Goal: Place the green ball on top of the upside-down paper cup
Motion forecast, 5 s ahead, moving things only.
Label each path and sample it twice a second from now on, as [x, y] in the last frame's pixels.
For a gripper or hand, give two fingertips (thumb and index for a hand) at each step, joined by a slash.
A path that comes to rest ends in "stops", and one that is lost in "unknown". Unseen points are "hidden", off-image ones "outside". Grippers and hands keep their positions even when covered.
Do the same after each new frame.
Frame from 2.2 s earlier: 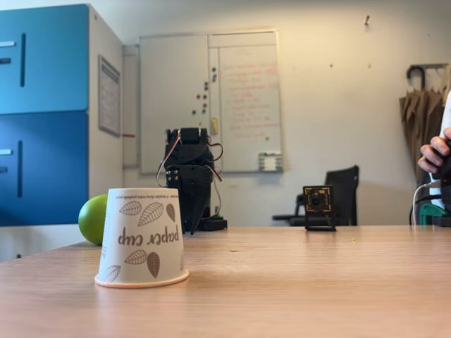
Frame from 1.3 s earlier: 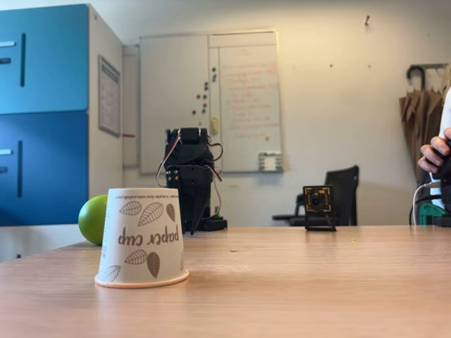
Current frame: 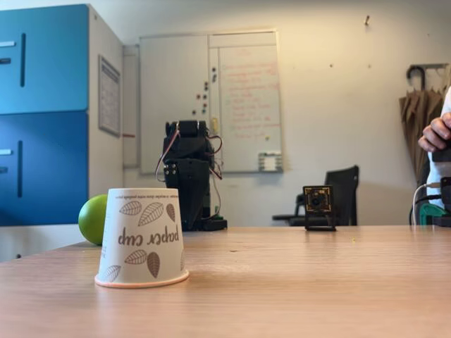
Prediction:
green ball: [104, 220] [104, 220] [104, 220] [104, 220] [104, 220] [104, 220] [106, 217] [109, 215] [111, 212] [130, 139] [178, 103]
gripper: [187, 227]/[186, 227] [174, 177]/[155, 177] [159, 141]/[113, 143] [156, 167]/[105, 169] [146, 193]/[96, 194] [133, 210]/[85, 210] [132, 225]/[85, 225] [128, 231]/[96, 231] [131, 217]/[98, 218] [152, 142]/[114, 145] [209, 102]/[159, 105]

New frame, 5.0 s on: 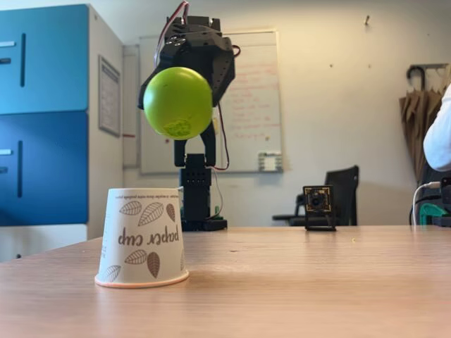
green ball: [178, 103] [165, 118] [145, 144] [139, 150] [141, 151] [146, 151] stops
human hand: outside outside outside outside outside outside [450, 108]/[447, 127] [446, 125]/[441, 138] [429, 81]/[414, 75] outside outside
gripper: [209, 102]/[159, 105] [205, 114]/[145, 120] [190, 139]/[126, 145] [188, 150]/[111, 158] [189, 125]/[107, 133] [179, 82]/[135, 87] [192, 175]/[192, 175] [195, 235]/[195, 235] stops

